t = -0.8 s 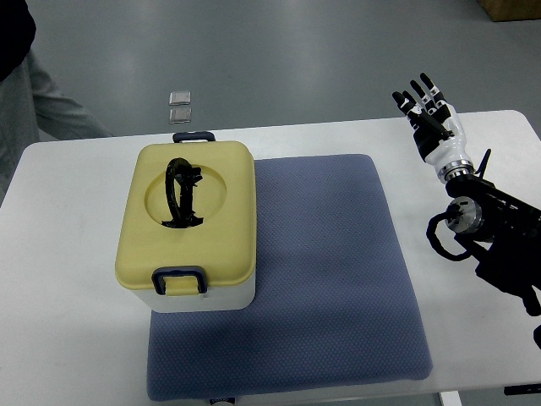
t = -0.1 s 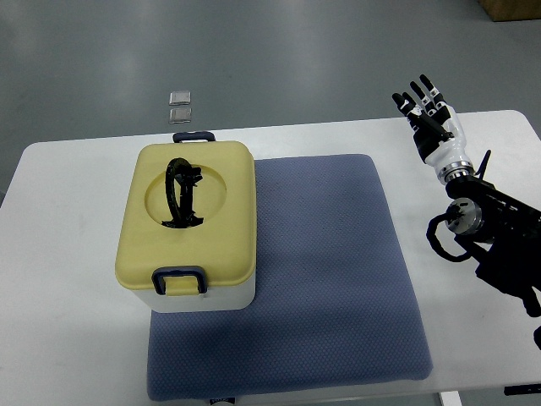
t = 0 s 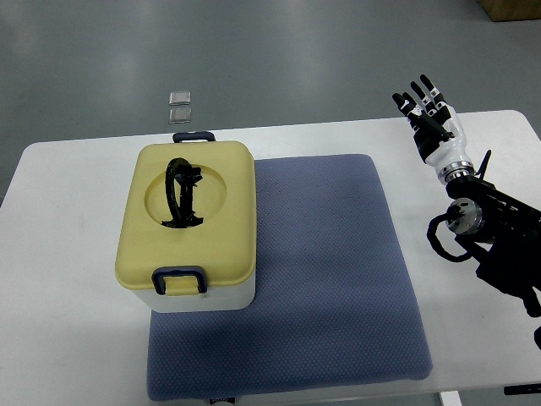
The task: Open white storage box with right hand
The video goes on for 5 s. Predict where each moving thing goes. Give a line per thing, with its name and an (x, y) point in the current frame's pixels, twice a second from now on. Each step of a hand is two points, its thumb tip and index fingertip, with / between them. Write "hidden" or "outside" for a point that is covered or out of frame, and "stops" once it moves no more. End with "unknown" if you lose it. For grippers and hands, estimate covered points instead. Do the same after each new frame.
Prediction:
white and black robot hand: (403, 105)/(395, 96) (402, 102)/(394, 92) (396, 94)/(388, 84) (327, 52)/(340, 29) (238, 79)/(207, 26) (202, 153)/(112, 120) (213, 195)/(126, 194) (214, 200)/(164, 201) (204, 189)/(166, 195) (200, 186)/(167, 192) (194, 188)/(163, 195)

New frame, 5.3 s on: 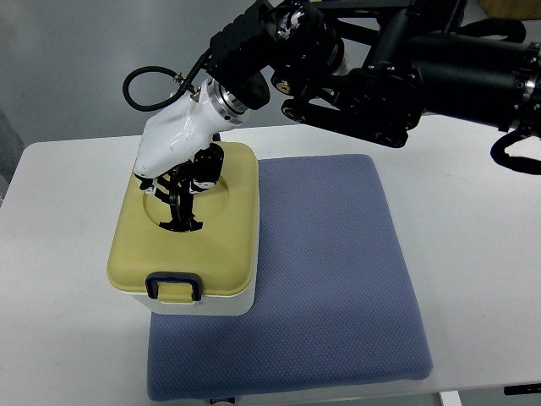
yellow lid with black handle: (185, 217) (211, 178) (237, 139) (298, 136) (336, 162) (333, 195) (333, 210) (333, 224) (333, 231) stops
white and black robot hand: (191, 189)/(161, 196) (221, 144)/(191, 146) (251, 99)/(222, 95) (320, 98)/(294, 92) (362, 130)/(338, 122) (356, 167)/(328, 158) (352, 186)/(309, 171) (348, 205)/(291, 183) (345, 195)/(294, 173) (343, 156)/(319, 139) (340, 117)/(345, 105)

